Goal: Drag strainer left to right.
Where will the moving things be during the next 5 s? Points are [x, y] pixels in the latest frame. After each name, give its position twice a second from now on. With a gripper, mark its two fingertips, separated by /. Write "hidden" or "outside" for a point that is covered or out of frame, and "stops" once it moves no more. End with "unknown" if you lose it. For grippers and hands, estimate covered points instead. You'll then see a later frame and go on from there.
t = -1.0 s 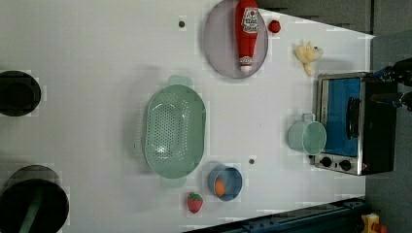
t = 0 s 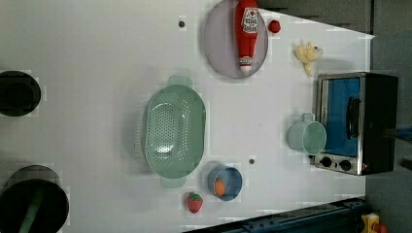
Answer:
green oval strainer: [174, 131] [174, 131] [174, 131] [175, 131] [177, 131] [181, 130] [189, 134] [215, 126] [239, 124] [257, 126] [274, 123]
black robot gripper: [384, 133]/[400, 163] [275, 137]/[294, 168] [183, 140]/[201, 172] [165, 125]/[174, 158] [180, 111]/[184, 142] [188, 107]/[191, 137] [195, 115]/[198, 144] [220, 109]/[221, 138] [242, 109]/[243, 136] [260, 109]/[262, 135] [276, 109]/[278, 135]

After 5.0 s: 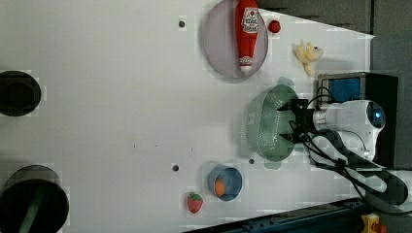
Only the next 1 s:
black robot gripper: [277, 109]/[279, 135] [279, 111]/[292, 133] [332, 113]/[347, 139]

